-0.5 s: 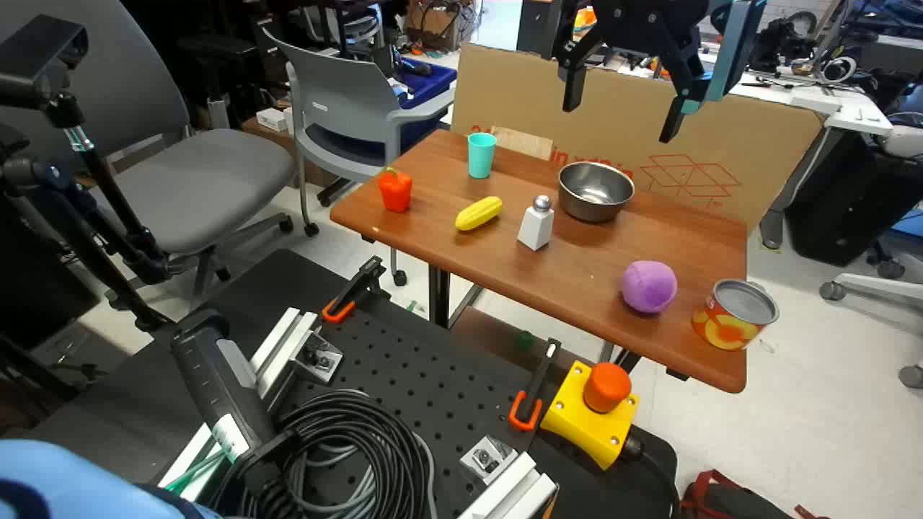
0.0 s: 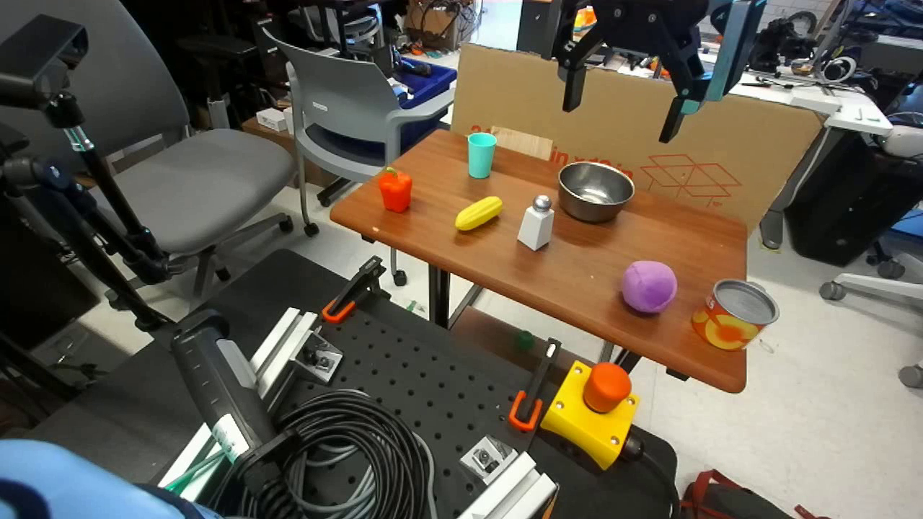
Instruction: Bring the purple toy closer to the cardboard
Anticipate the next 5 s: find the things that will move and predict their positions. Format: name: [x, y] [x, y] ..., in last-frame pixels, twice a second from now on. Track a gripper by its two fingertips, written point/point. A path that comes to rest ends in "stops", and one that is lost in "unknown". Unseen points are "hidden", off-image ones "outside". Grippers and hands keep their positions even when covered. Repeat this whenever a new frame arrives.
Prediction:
purple plush ball: [649, 287] [649, 287] [649, 287] [649, 287] [649, 287] [651, 286] [675, 262] [733, 202] [753, 176] [732, 193] [719, 206]
gripper: [664, 138]/[575, 111] [680, 152]/[588, 130] [726, 218]/[631, 199] [724, 250]/[639, 237] [689, 267]/[613, 258] [676, 289]/[618, 284] [670, 274]/[649, 273] [732, 201]/[716, 198] [763, 180]/[747, 178] [736, 194]/[723, 193] [719, 220]/[707, 218]

